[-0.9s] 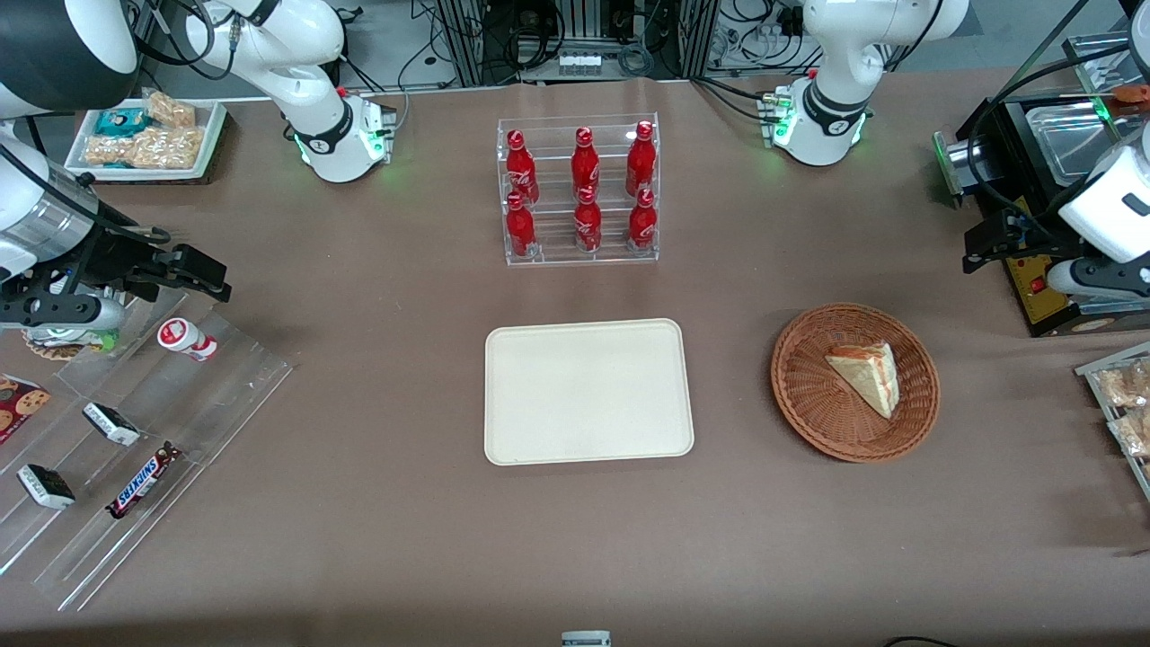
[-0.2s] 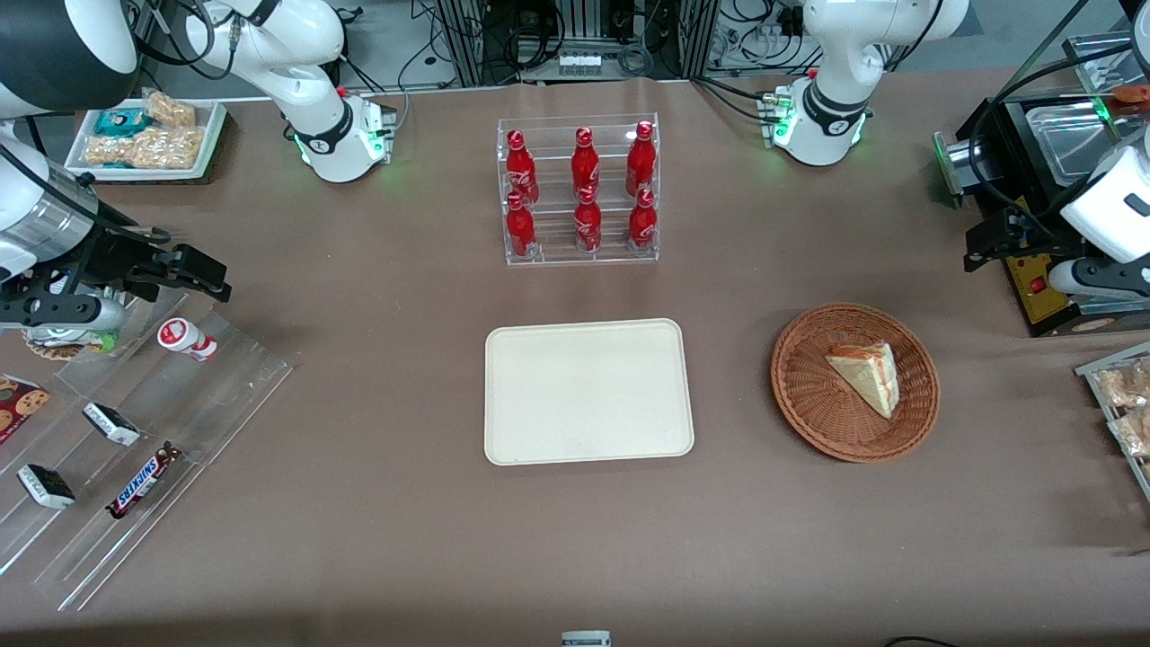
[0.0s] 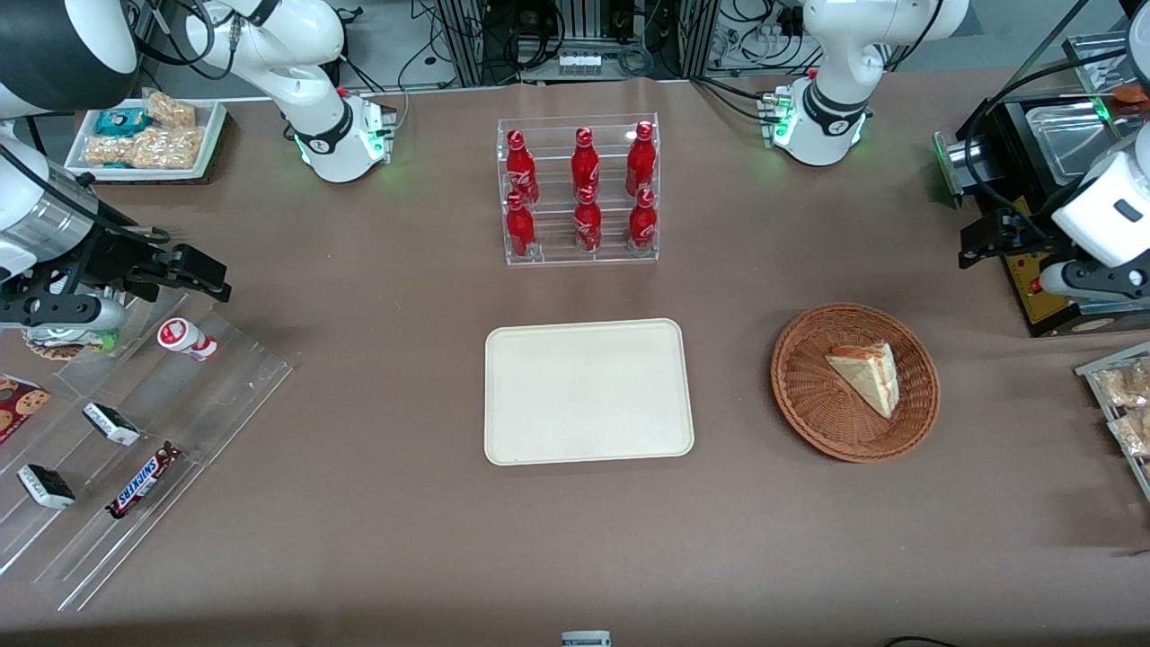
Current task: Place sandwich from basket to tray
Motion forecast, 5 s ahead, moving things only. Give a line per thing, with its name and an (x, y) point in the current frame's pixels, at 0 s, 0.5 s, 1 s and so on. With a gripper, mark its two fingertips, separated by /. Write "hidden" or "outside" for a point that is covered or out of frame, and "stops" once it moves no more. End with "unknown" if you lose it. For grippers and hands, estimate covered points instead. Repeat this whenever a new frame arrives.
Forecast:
triangular sandwich: (868, 376) (868, 376) (868, 376) (868, 376) (868, 376) (862, 372) (812, 395) (663, 419) (604, 401) (594, 393) (593, 390)
gripper: (962, 262)/(1036, 270) (920, 313)/(984, 319) (889, 352)/(942, 343) (885, 373)/(917, 339) (867, 383)/(895, 349) (865, 368)/(877, 354) (816, 386)/(823, 381) (667, 387)/(675, 386) (600, 373)/(607, 373) (585, 378)/(613, 378) (609, 368)/(667, 364)

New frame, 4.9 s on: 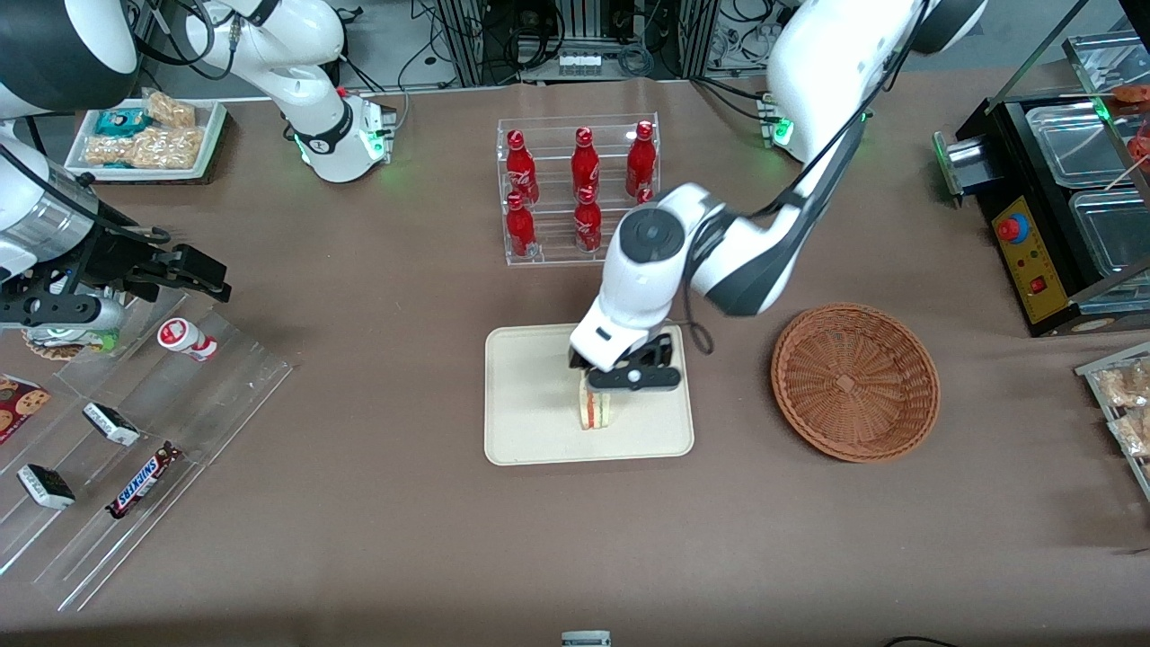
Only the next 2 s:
gripper: (590, 375)/(643, 373) (684, 363)/(745, 349) (790, 368)/(852, 350) (865, 332)/(933, 322) (981, 259)/(1059, 268)

